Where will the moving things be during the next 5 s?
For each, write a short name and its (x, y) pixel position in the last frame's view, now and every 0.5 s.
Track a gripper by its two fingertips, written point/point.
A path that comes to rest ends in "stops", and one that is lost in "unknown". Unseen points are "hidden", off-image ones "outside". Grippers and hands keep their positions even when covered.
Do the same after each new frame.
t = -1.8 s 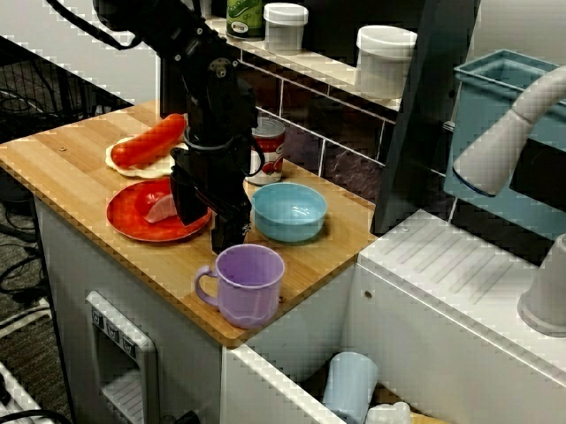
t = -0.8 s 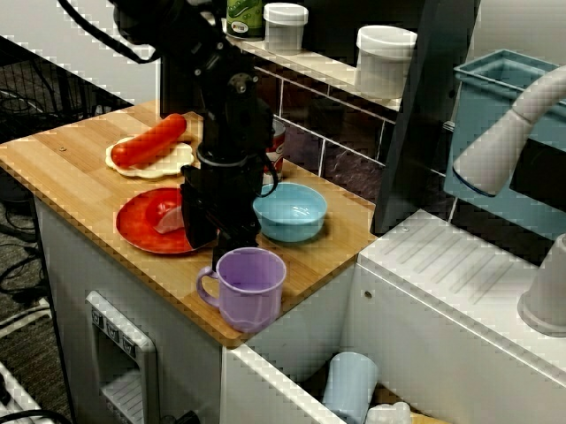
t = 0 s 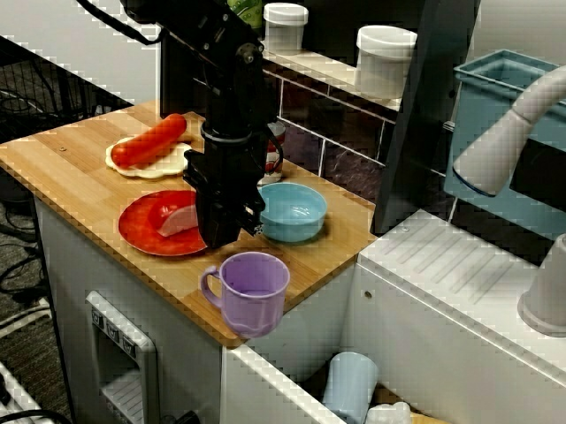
red plate: (171, 223) (171, 223) (171, 223) (169, 218) (162, 210) (155, 203) (151, 200) stops
white and red toy food wedge: (175, 216) (175, 216) (175, 216) (174, 212) (166, 203) (157, 197) (151, 192) (144, 187) (136, 181) stops
black robot gripper: (212, 243)/(220, 246) (211, 250)/(219, 253) (213, 257)/(220, 260) (208, 260)/(216, 263) (196, 250)/(204, 254) (185, 232)/(193, 236) (172, 211)/(180, 215) (160, 197)/(168, 200) (152, 186)/(160, 190) (153, 173)/(185, 190) (185, 173)/(222, 191)

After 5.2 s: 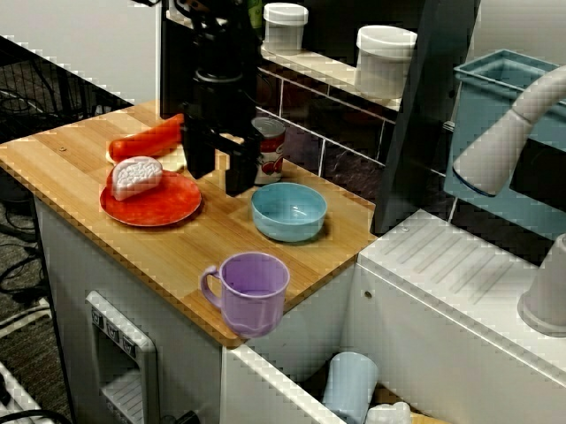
light blue bowl: (289, 212) (289, 212) (289, 212) (289, 212) (289, 212) (292, 214) (305, 224) (323, 238) (337, 248) (341, 278) (343, 323)
black robot gripper: (200, 175)/(237, 193) (216, 159)/(241, 174) (215, 144)/(232, 154) (224, 165)/(232, 168) (233, 185)/(241, 187) (249, 197)/(257, 200) (258, 217)/(266, 220) (271, 220)/(279, 223) (279, 232)/(287, 235) (275, 241)/(284, 244) (273, 241)/(284, 244)

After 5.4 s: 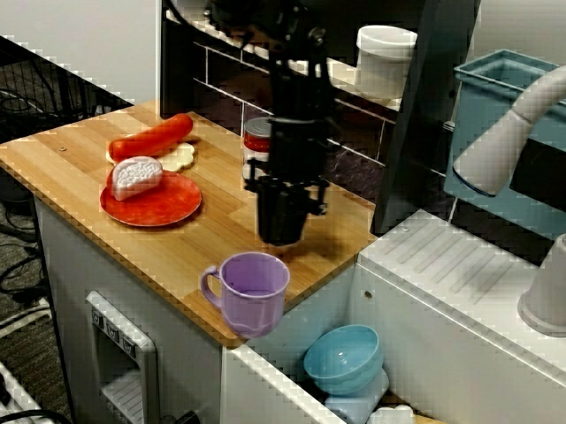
white and red toy food wedge: (135, 178) (135, 178) (135, 178) (135, 178) (135, 178) (135, 178) (136, 177) (139, 175) (152, 170) stops
black robot gripper: (272, 241)/(283, 245) (224, 211)/(248, 223) (176, 181)/(213, 201) (179, 194)/(221, 212) (195, 191)/(239, 208) (196, 179)/(239, 193) (200, 180)/(243, 193) (208, 196)/(250, 209) (202, 193)/(245, 205) (206, 171)/(249, 182) (215, 155)/(258, 163)

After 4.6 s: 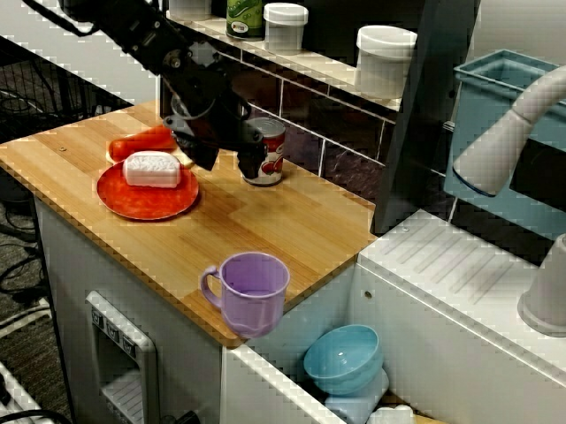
red and white can: (264, 151) (264, 151) (264, 150) (265, 149) (265, 148) (265, 147) (265, 146) (265, 145) (266, 143) (267, 141) (272, 141)
black robot gripper: (207, 167)/(250, 178) (216, 155)/(259, 164) (222, 157)/(266, 165) (226, 158)/(270, 166) (228, 159)/(272, 167) (230, 160)/(274, 168) (234, 158)/(277, 166) (235, 157)/(279, 165) (236, 155)/(278, 163) (239, 155)/(281, 162) (243, 156)/(286, 164)

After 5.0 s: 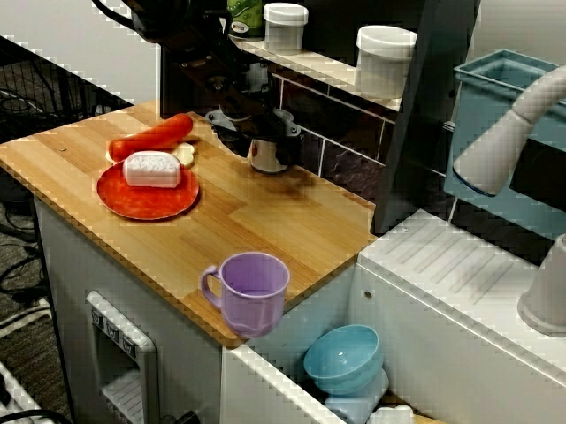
black robot gripper: (243, 156)/(286, 164) (242, 157)/(281, 164) (248, 159)/(267, 164) (245, 159)/(258, 162) (221, 154)/(259, 160) (214, 145)/(252, 154) (206, 136)/(245, 147) (191, 142)/(226, 156) (175, 143)/(205, 160) (147, 144)/(175, 164) (141, 150)/(167, 169)

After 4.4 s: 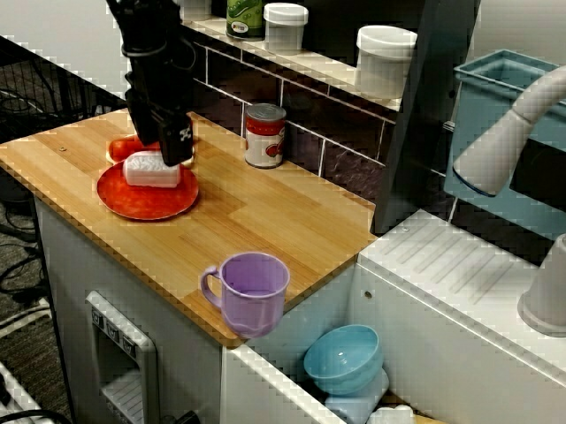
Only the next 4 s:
white and red toy food wedge: (152, 170) (150, 170) (148, 171) (147, 169) (159, 179) (165, 185) stops
black robot gripper: (149, 143)/(177, 163) (143, 149)/(168, 168) (137, 154)/(160, 174) (133, 157)/(154, 176) (136, 146)/(158, 165) (137, 138)/(159, 157) (139, 151)/(160, 171) (144, 160)/(165, 180) (150, 166)/(167, 182)

